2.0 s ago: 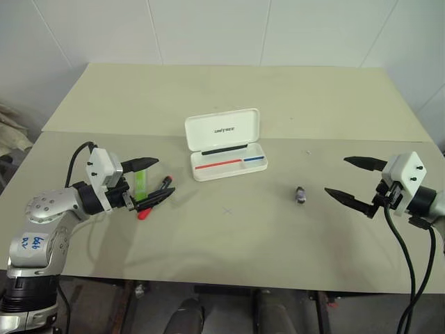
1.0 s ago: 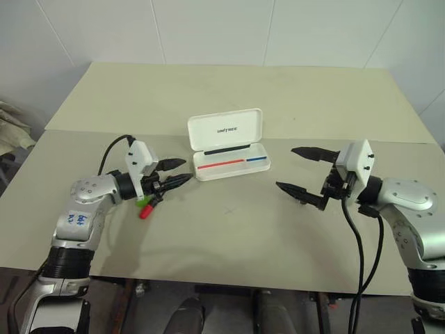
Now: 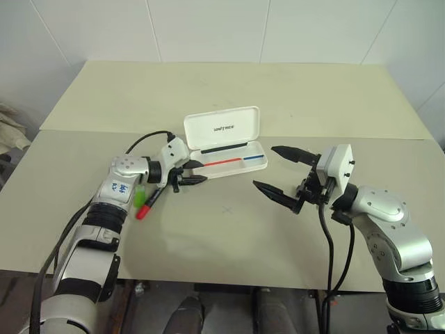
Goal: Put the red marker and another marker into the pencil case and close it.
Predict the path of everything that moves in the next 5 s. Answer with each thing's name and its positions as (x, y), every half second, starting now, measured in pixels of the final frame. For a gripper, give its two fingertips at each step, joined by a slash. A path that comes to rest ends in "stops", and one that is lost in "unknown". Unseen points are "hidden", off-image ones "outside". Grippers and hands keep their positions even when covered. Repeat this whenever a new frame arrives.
white pencil case: (225, 143) (225, 143) (227, 146) (236, 158) (245, 174) (236, 188) (234, 188) stops
left gripper: (204, 165)/(207, 178) (210, 167)/(212, 180) (211, 176)/(213, 188) (215, 187)/(217, 197) (218, 202)/(219, 208) (208, 216)/(209, 223) (214, 216)/(214, 232) (218, 208)/(217, 239) (192, 179)/(208, 208) (127, 172)/(158, 180) (148, 176)/(174, 186)
right gripper: (271, 148)/(252, 181) (272, 148)/(253, 181) (277, 149)/(258, 181) (288, 154)/(269, 184) (305, 164)/(288, 192) (315, 166)/(296, 193) (311, 163)/(293, 191) (305, 161)/(286, 190) (292, 161)/(277, 190) (284, 159)/(271, 188) (283, 160)/(270, 188)

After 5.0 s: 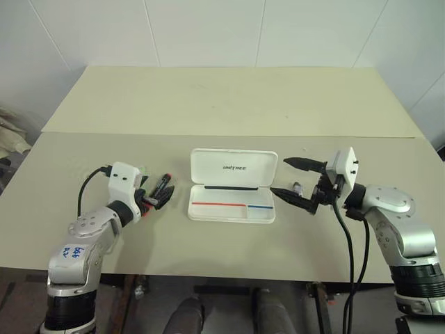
red and black marker: (155, 195) (158, 196) (159, 199) (152, 190) (150, 153) (185, 159) (205, 179) (225, 199) (227, 194) stops
left gripper: (148, 176)/(174, 186) (153, 185)/(178, 193) (154, 193)/(173, 198) (148, 188)/(157, 190) (148, 149)/(157, 153) (191, 151)/(196, 158) (209, 173)/(211, 181) (227, 195)/(226, 203) (229, 187)/(228, 201) (239, 185)/(236, 219) (201, 188)/(210, 212)
right gripper: (283, 160)/(270, 188) (283, 159)/(268, 187) (282, 158)/(268, 186) (282, 156)/(268, 184) (289, 155)/(274, 183) (318, 153)/(299, 183) (321, 154)/(299, 183) (324, 155)/(298, 183) (321, 159)/(297, 184) (317, 157)/(293, 184) (305, 156)/(284, 184)

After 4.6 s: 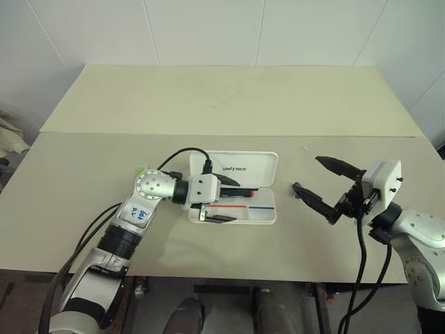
green highlighter: (141, 186) (141, 186) (141, 186) (141, 186) (141, 186) (139, 184) (135, 169) (144, 136) (199, 154) (217, 213) (217, 210)
small purple eraser: (298, 190) (298, 190) (298, 190) (297, 190) (296, 189) (290, 186) stops
left gripper: (241, 185)/(237, 219) (192, 189)/(203, 210) (143, 193)/(169, 201) (119, 193)/(153, 194) (127, 194)/(159, 194) (131, 192)/(144, 191) (127, 179)/(141, 178) (133, 147)/(146, 151) (181, 158)/(188, 171) (202, 207)/(203, 222) (203, 204)/(203, 218)
right gripper: (315, 157)/(291, 184) (302, 156)/(282, 183) (289, 154)/(273, 182) (281, 153)/(267, 182) (281, 153)/(266, 182) (282, 151)/(266, 179) (285, 152)/(269, 180) (294, 158)/(279, 188) (298, 165)/(284, 200) (316, 164)/(296, 193) (315, 165)/(294, 194)

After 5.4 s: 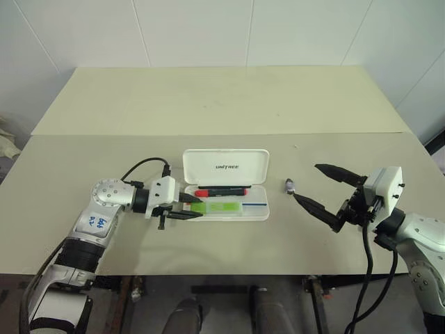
small purple eraser: (289, 186) (289, 186) (289, 186) (289, 186) (289, 186) (288, 186) (288, 186) (288, 186) (288, 186) (290, 184) (295, 177)
left gripper: (203, 201)/(203, 215) (203, 198)/(202, 217) (204, 196)/(202, 222) (204, 195)/(202, 226) (199, 179)/(201, 212) (193, 164)/(200, 197) (183, 152)/(195, 185) (182, 151)/(195, 186) (183, 151)/(196, 185) (185, 151)/(197, 185) (186, 162)/(196, 196)
right gripper: (314, 166)/(293, 194) (314, 164)/(291, 193) (313, 164)/(290, 192) (311, 164)/(289, 192) (307, 169)/(282, 189) (302, 174)/(276, 185) (293, 177)/(266, 184) (296, 176)/(270, 182) (297, 180)/(275, 182) (293, 179)/(284, 178) (295, 172)/(288, 176)

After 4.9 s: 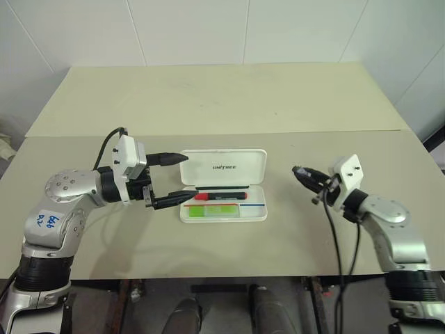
small purple eraser: (301, 172) (272, 199) (259, 209) (253, 211) stops
left gripper: (188, 158)/(199, 192) (177, 179)/(183, 213) (175, 184)/(179, 219) (174, 184)/(179, 219) (174, 184)/(181, 217) (173, 188)/(175, 197) (159, 173)/(160, 176) (159, 158)/(161, 161) (168, 144)/(170, 146) (182, 146)/(184, 148) (191, 152)/(192, 154)
right gripper: (302, 167)/(293, 169) (270, 194)/(267, 202) (255, 204)/(254, 213) (250, 196)/(251, 219) (285, 177)/(276, 202) (304, 159)/(290, 187) (302, 155)/(288, 184) (299, 157)/(285, 185) (296, 157)/(282, 186) (296, 164)/(282, 192) (296, 165)/(281, 193)

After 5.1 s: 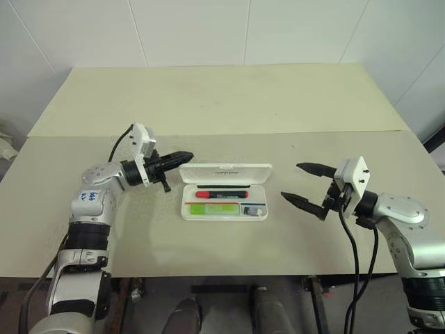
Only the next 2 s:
white pencil case: (225, 191) (225, 201) stops
left gripper: (192, 153)/(193, 156) (207, 190)/(207, 193) (209, 202)/(209, 205) (197, 195)/(198, 201) (182, 187)/(184, 196)

